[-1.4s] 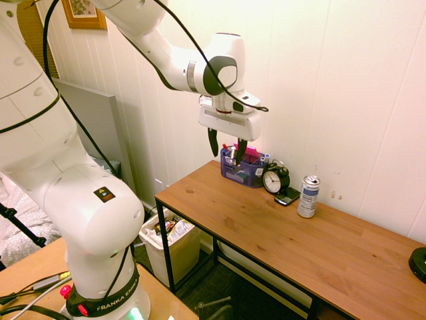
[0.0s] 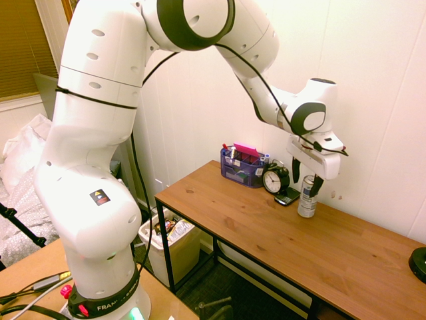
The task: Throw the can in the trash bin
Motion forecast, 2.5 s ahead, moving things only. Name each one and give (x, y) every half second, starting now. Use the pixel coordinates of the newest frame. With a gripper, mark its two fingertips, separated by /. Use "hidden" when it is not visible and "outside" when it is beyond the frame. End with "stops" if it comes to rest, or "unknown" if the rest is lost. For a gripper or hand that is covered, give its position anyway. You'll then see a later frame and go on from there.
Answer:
white and blue can: (309, 197) (308, 196) (308, 196) (296, 185) (260, 156) (242, 140)
gripper: (311, 195)/(297, 181) (316, 194)/(302, 181) (315, 190)/(302, 179) (313, 187)/(304, 179) (282, 165)/(271, 158) (217, 116)/(207, 112)

